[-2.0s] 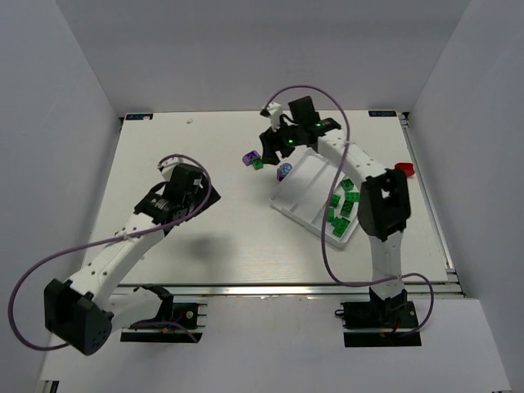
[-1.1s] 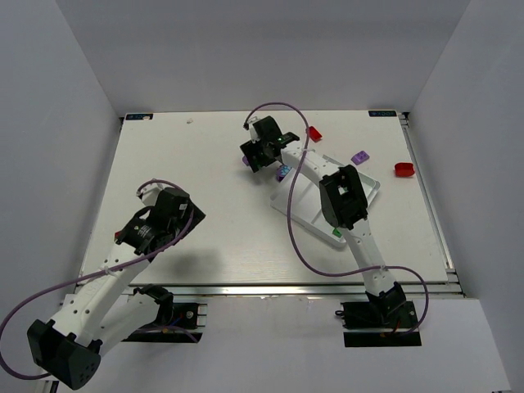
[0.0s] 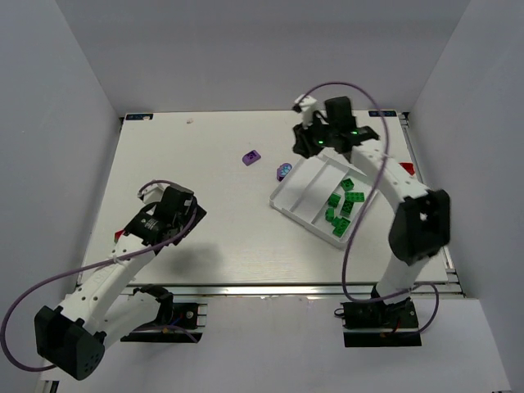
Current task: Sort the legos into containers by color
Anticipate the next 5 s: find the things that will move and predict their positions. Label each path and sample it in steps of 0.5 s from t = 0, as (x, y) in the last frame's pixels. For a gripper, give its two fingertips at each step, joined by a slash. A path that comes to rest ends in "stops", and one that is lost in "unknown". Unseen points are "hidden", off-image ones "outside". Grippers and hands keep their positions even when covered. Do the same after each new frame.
small green square brick: (122, 241) hidden hidden (122, 241) hidden hidden hidden hidden hidden hidden (228, 172)
long red brick: (126, 233) hidden hidden (126, 233) (126, 233) (126, 233) (126, 233) hidden hidden (147, 190) (223, 181)
left gripper: (195, 226)/(206, 213) (170, 243)/(191, 206) (158, 246)/(175, 209) (141, 241)/(153, 214) (140, 240)/(145, 220) (142, 240)/(143, 224) (142, 238)/(143, 225) (138, 237)/(141, 225) (136, 225)/(139, 214) (147, 196)/(152, 184) (222, 184)/(226, 176)
right gripper: (295, 150)/(306, 157) (343, 180)/(352, 187) (340, 188)/(349, 192) (339, 181)/(354, 185) (337, 178)/(354, 182) (336, 176)/(354, 180) (337, 175)/(355, 179) (337, 176)/(355, 179) (335, 179)/(353, 182) (326, 183)/(346, 186) (305, 170)/(323, 174)

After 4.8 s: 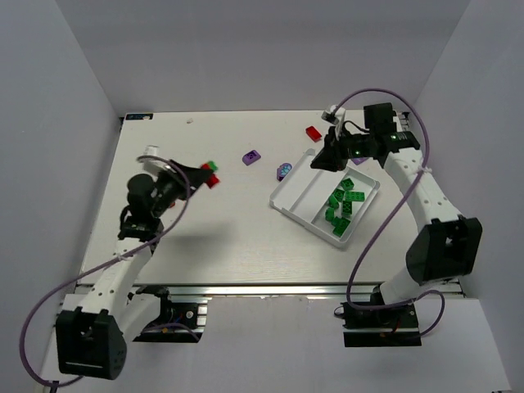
small green square brick: (212, 166) (263, 186) (285, 193) (288, 193) (297, 189) (305, 186) hidden hidden (355, 200) stops
long red brick: (209, 175) (256, 194) (276, 200) (278, 199) (275, 197) (274, 192) (284, 185) (288, 188) (293, 191) (305, 187) (312, 197)
left gripper: (206, 179)/(211, 170) (258, 196)/(259, 189) (279, 202)/(278, 196) (281, 201)/(280, 195) (279, 199)/(278, 192) (277, 194)/(277, 188) (288, 187)/(288, 181) (293, 190)/(293, 184) (297, 192)/(297, 186) (309, 189)/(310, 182) (318, 199)/(318, 190)
right gripper: (311, 166)/(333, 171) (293, 177)/(302, 182) (283, 185)/(288, 190) (285, 187)/(290, 192) (294, 185)/(299, 191) (323, 189)/(329, 193) (349, 199)/(357, 199) (349, 198)/(358, 198) (349, 196)/(359, 197) (352, 180)/(366, 187) (362, 174)/(375, 183)

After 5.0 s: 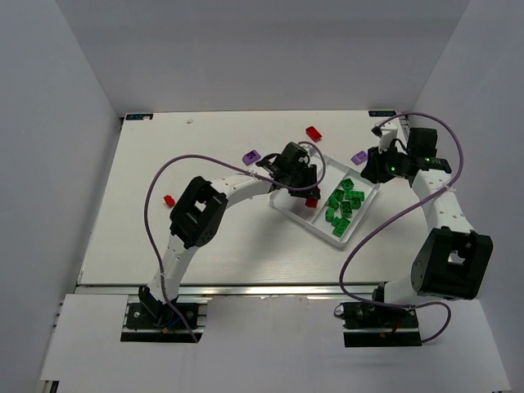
rounded red brick: hidden hidden (404, 170) (404, 169) (404, 169) (402, 168) (367, 161) (336, 163) (330, 170) stops
left gripper: (318, 199)/(318, 191) (316, 193)/(314, 173) (305, 187)/(299, 158) (285, 182)/(272, 151) (275, 185)/(262, 155) (264, 188)/(251, 158) (238, 194)/(226, 170) (219, 202)/(210, 184) (200, 207)/(201, 195) (177, 213)/(192, 199) (156, 220)/(181, 199)
right gripper: (362, 174)/(375, 183) (370, 167)/(382, 172) (377, 161)/(394, 167) (386, 169)/(409, 174) (388, 170)/(408, 174) (390, 170)/(407, 173) (362, 159)/(373, 167) (334, 158)/(341, 169) (327, 163)/(336, 173) (329, 164)/(339, 173) (330, 167)/(343, 174)

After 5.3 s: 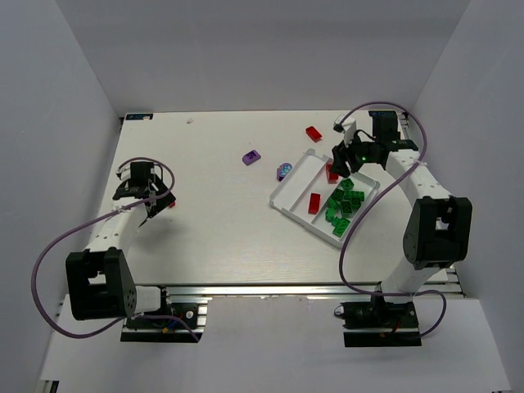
small red brick: (169, 201) (169, 201) (170, 201) (175, 198) (186, 192) (261, 186) (296, 186) (303, 192) (303, 198) (304, 202) (304, 202)
left gripper: (146, 222)/(174, 198) (141, 228)/(173, 204) (152, 217)/(176, 202) (167, 206)/(182, 195) (182, 195)/(190, 187) (259, 186)/(266, 180) (293, 186)/(300, 181) (300, 190)/(308, 187) (297, 192)/(300, 182) (287, 191)/(281, 167) (249, 205)/(254, 195)
right gripper: (331, 170)/(346, 176) (324, 171)/(342, 177) (323, 172)/(342, 178) (323, 171)/(343, 177) (325, 168)/(344, 174) (328, 164)/(347, 172) (333, 163)/(351, 172) (335, 166)/(352, 174) (330, 160)/(344, 166) (321, 146)/(332, 150) (308, 128)/(314, 142)

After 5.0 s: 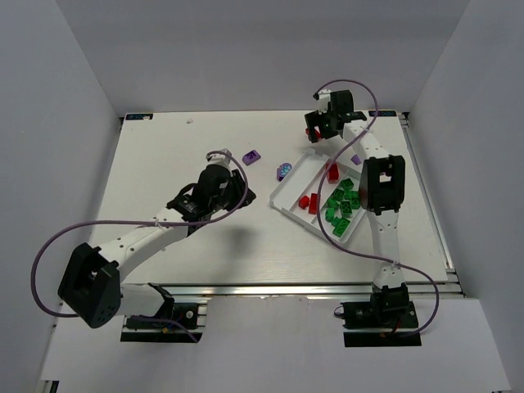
flat red rectangular brick: (314, 133) (314, 133) hidden (314, 146) (320, 165) (321, 178) (323, 180) (322, 187) stops
left gripper: (249, 205)/(255, 195) (243, 206)/(249, 196) (242, 206)/(247, 196) (240, 206)/(245, 196) (240, 208)/(245, 198) (240, 209)/(245, 198) (239, 210)/(244, 199) (239, 210)/(244, 199) (238, 210)/(244, 200) (239, 211)/(244, 201) (239, 213)/(244, 204)
right gripper: (308, 129)/(314, 142) (305, 127)/(311, 144) (307, 130)/(312, 144) (313, 142)/(315, 153) (322, 160)/(321, 171) (323, 172)/(324, 184) (323, 174)/(325, 186) (332, 166)/(343, 176) (355, 145)/(369, 151) (353, 146)/(373, 154) (346, 151)/(369, 161)

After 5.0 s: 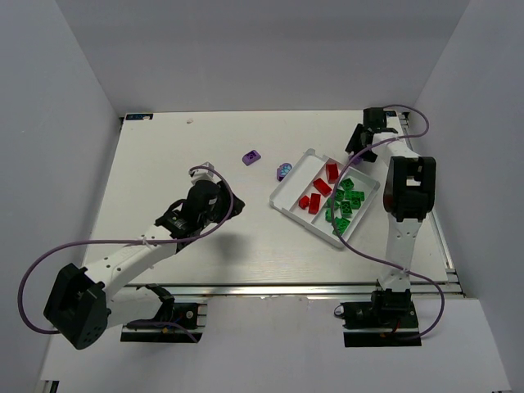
flat purple brick: (358, 157) (356, 156) (351, 142) (336, 132) (313, 152) (310, 159) (305, 169) stops
left gripper: (239, 213)/(244, 204) (239, 212)/(244, 203) (238, 211)/(244, 201) (237, 211)/(243, 200) (237, 211)/(242, 201) (240, 211)/(245, 201) (252, 191)/(238, 164) (262, 164)/(262, 134) (259, 167)/(273, 142) (253, 165)/(269, 141) (251, 164)/(264, 145)
right gripper: (346, 151)/(369, 161) (347, 151)/(366, 160) (346, 140)/(358, 150) (334, 132)/(341, 143) (314, 151)/(318, 161) (313, 156)/(315, 167) (313, 153)/(323, 165) (322, 143)/(343, 152) (318, 170)/(339, 174) (322, 173)/(342, 177) (322, 173)/(342, 178)

